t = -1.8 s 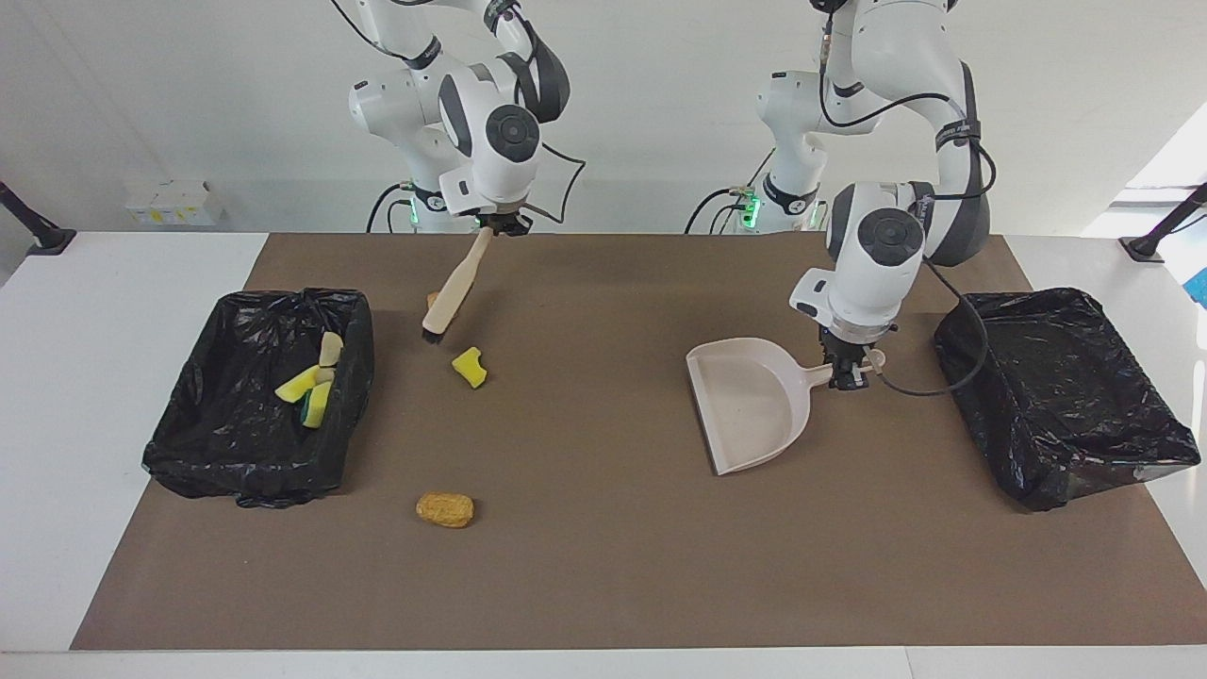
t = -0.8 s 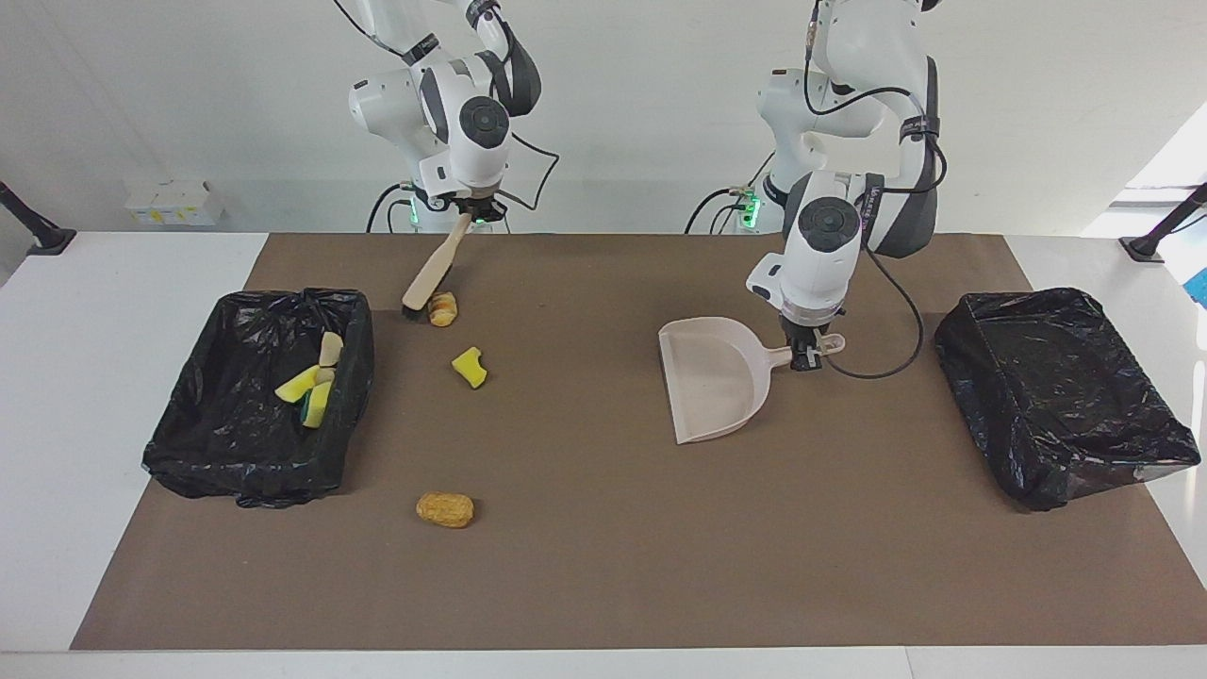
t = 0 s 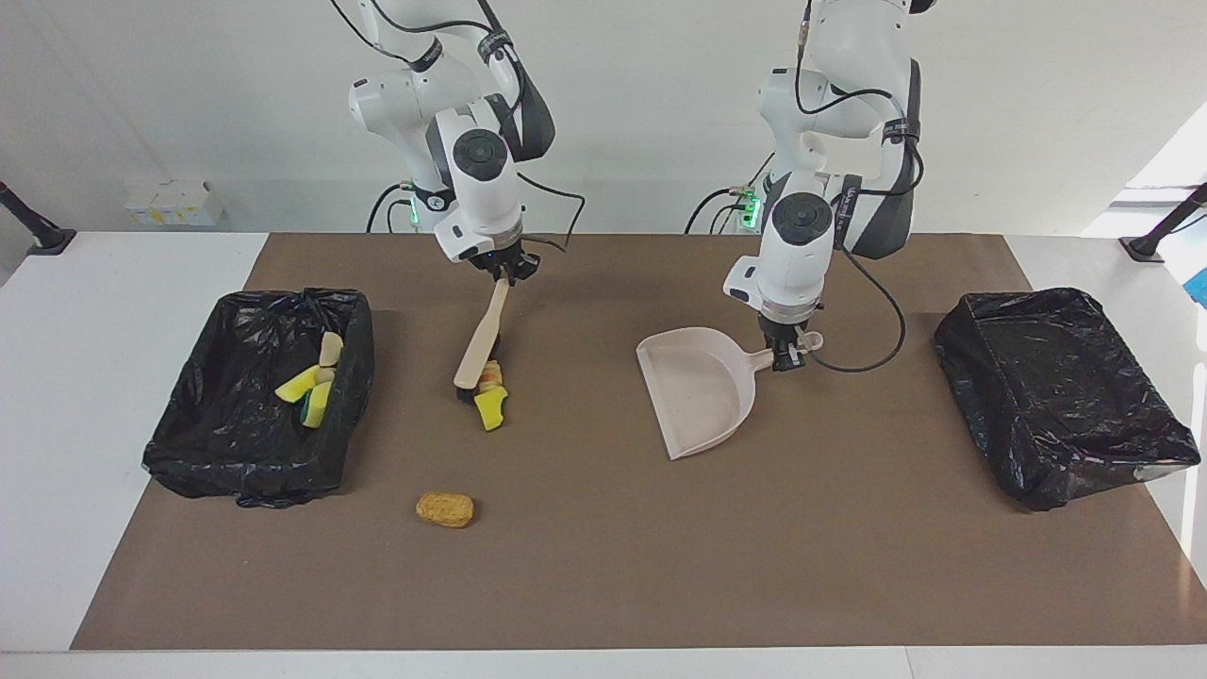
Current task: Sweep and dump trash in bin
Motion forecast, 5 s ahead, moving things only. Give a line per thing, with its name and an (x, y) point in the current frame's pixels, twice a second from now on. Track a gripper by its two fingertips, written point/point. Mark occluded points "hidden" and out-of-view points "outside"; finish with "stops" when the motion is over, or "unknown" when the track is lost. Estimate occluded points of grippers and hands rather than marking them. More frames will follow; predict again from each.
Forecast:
beige hand brush: (483, 336) (527, 325) (542, 316) (505, 345) (483, 377) (506, 357) (531, 339) (553, 325) (543, 311) (546, 313) (586, 326)
pink dustpan: (703, 389) (698, 394) (688, 388) (672, 370) (670, 364) stops
yellow sponge piece: (490, 407) (519, 407) (521, 407) (517, 406) (509, 398) (530, 377) (555, 363) (580, 357) (575, 366) (580, 367) (622, 373)
small striped croissant: (490, 375) (543, 368) (569, 358) (566, 356) (566, 356) (566, 356) (576, 351) (592, 343) (590, 343) (590, 343) (625, 341)
robot's left gripper: (773, 355)/(780, 369) (766, 355)/(774, 369) (758, 352)/(765, 367) (734, 335)/(739, 349) (737, 331)/(743, 345) stops
robot's right gripper: (498, 278)/(511, 281) (525, 270)/(538, 271) (541, 252)/(554, 252) (497, 286)/(511, 286) (466, 317)/(480, 316) (487, 290)/(501, 287) (528, 268)/(541, 265) (553, 264)/(566, 264) (547, 243)/(560, 244) (548, 250)/(561, 250) (589, 271)/(601, 270)

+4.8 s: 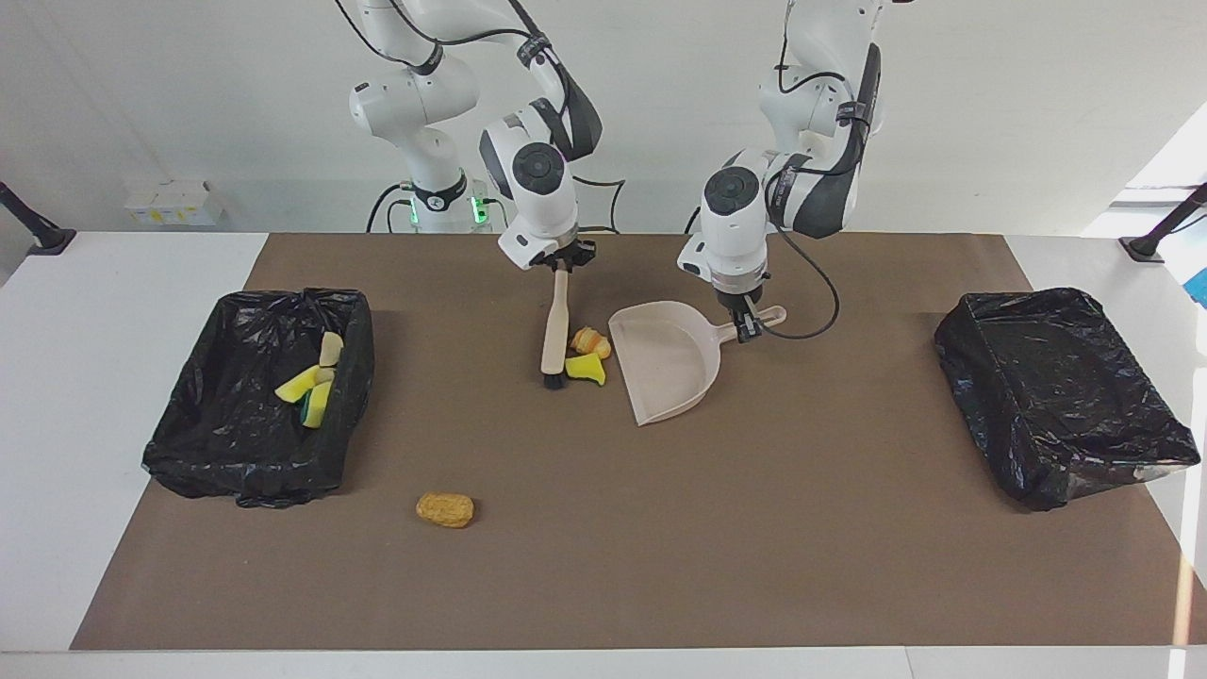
beige hand brush: (556, 326) (611, 324) (618, 326) (527, 381) (432, 475) (404, 506) (489, 450) (572, 399) (623, 356) (598, 334) (515, 357)
pink dustpan: (673, 358) (673, 359) (673, 364) (682, 381) (685, 397) (685, 402) (678, 394) (671, 387) (670, 392) (683, 396) (699, 392)
yellow sponge piece: (585, 368) (651, 377) (678, 382) (691, 398) (696, 414) (697, 419) (689, 411) (683, 404) (684, 407) (698, 414) (716, 413)
small striped croissant: (590, 343) (651, 343) (674, 353) (683, 368) (686, 383) (685, 388) (678, 380) (671, 373) (670, 377) (684, 382) (701, 379)
golden brown oval nugget: (445, 509) (445, 509) (445, 509) (445, 509) (445, 509) (455, 503) (528, 455) (600, 413) (648, 406) (662, 409) (678, 406)
robot's left gripper: (738, 328)/(744, 341) (738, 328)/(744, 341) (740, 334)/(746, 347) (754, 347)/(762, 361) (756, 360)/(765, 374) (756, 358)/(765, 372) (754, 354)/(763, 368) (737, 345)/(746, 359) (736, 351)/(743, 365) (750, 368)/(756, 383) (772, 366)/(778, 381)
robot's right gripper: (561, 270)/(574, 270) (625, 260)/(638, 258) (590, 270)/(603, 269) (503, 330)/(517, 328) (377, 418)/(393, 414) (393, 437)/(407, 430) (476, 362)/(490, 357) (553, 325)/(566, 324) (614, 285)/(627, 285) (587, 265)/(601, 264) (508, 292)/(522, 291)

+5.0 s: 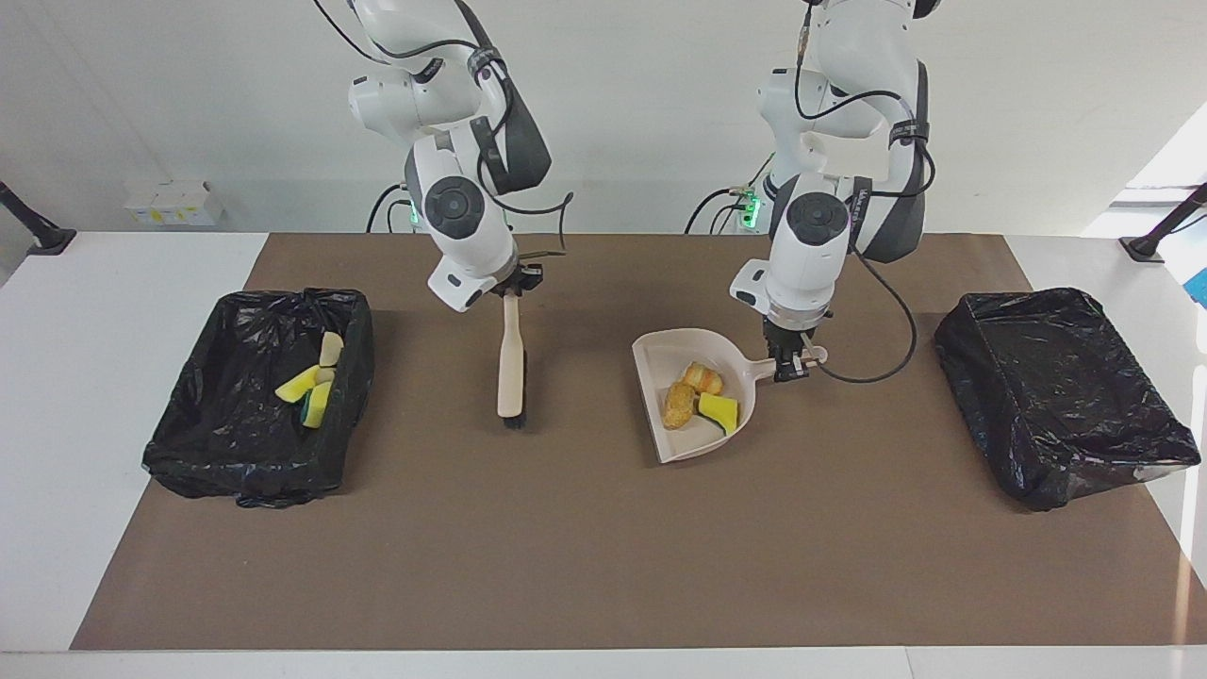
beige hand brush: (511, 358) (469, 346) (434, 329) (428, 312) (527, 298) (599, 292) (634, 289) stops
pink dustpan: (700, 392) (740, 383) (836, 376) (933, 352) (1073, 341) (1129, 332) (1152, 324) (1154, 306) (1154, 295) (1074, 301) (996, 315)
yellow sponge piece: (717, 413) (761, 406) (858, 402) (956, 380) (1104, 362) (1137, 361) (1148, 360) (1133, 343) (1070, 343) hidden hidden
small striped croissant: (702, 379) (741, 368) (834, 363) (930, 342) (1066, 328) (1070, 347) (1065, 359) (1057, 376) stops
golden brown oval nugget: (679, 405) (720, 397) (817, 389) (916, 367) (1060, 354) (1063, 382) (1054, 400) stops
robot's left gripper: (773, 365)/(779, 380) (840, 354)/(848, 370) (961, 348)/(970, 365) (1072, 320)/(1082, 336) (1180, 300)/(1195, 315) outside outside outside outside (1186, 228)/(1201, 245) (1078, 236)/(1098, 248)
robot's right gripper: (505, 293)/(519, 292) (467, 278)/(480, 279) (430, 257)/(444, 258) (429, 254)/(443, 254) (535, 244)/(548, 243) (609, 247)/(622, 247) (627, 234)/(640, 234) (623, 239)/(635, 239) (620, 241)/(643, 241) (585, 246)/(635, 248) (459, 236)/(517, 243)

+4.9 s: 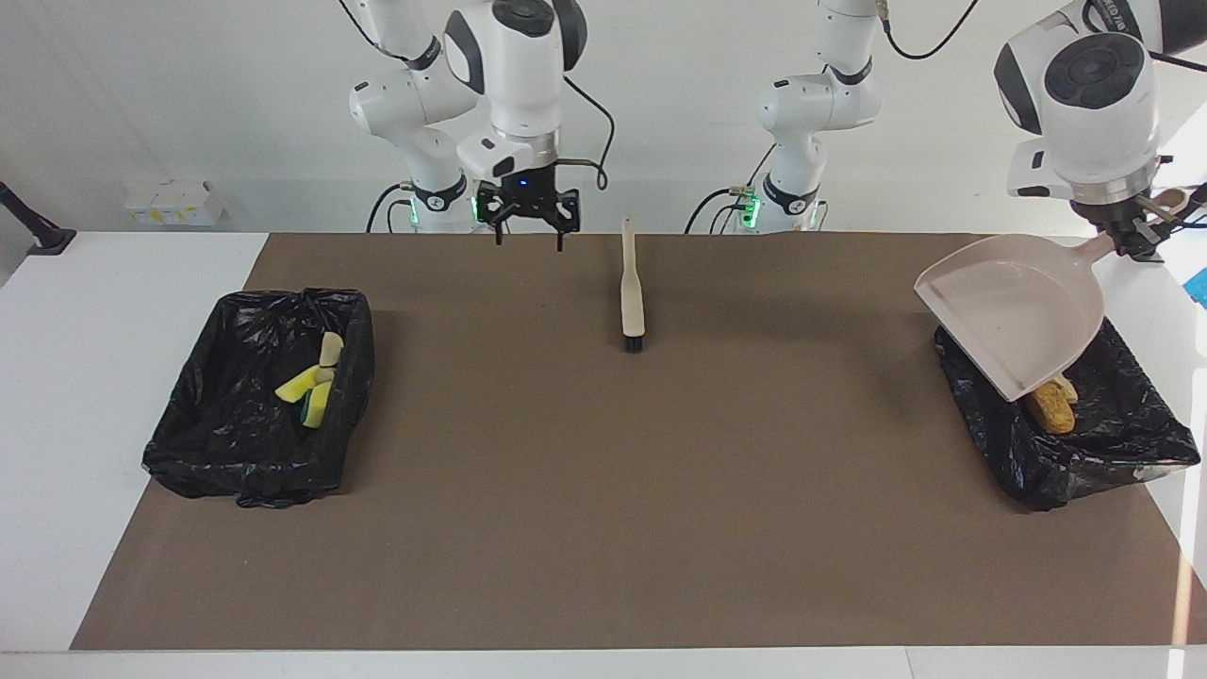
pink dustpan: (1018, 309) (934, 332) (870, 340) (786, 372) (685, 422) (629, 454) (629, 461) stops
robot's left gripper: (1113, 232)/(1130, 247) (981, 247)/(1002, 256) (861, 259)/(882, 265) (763, 285)/(783, 290) (667, 356)/(685, 360) (631, 375)/(649, 377) (652, 367)/(704, 366) (737, 387)/(796, 383) (860, 373)/(925, 373) (913, 333)/(981, 333) (910, 321)/(979, 322)
robot's right gripper: (503, 242)/(559, 248) (360, 228)/(422, 240) (273, 250)/(343, 259) (258, 238)/(328, 248) (279, 235)/(348, 240) (279, 235)/(348, 240) (285, 234)/(353, 239) stops

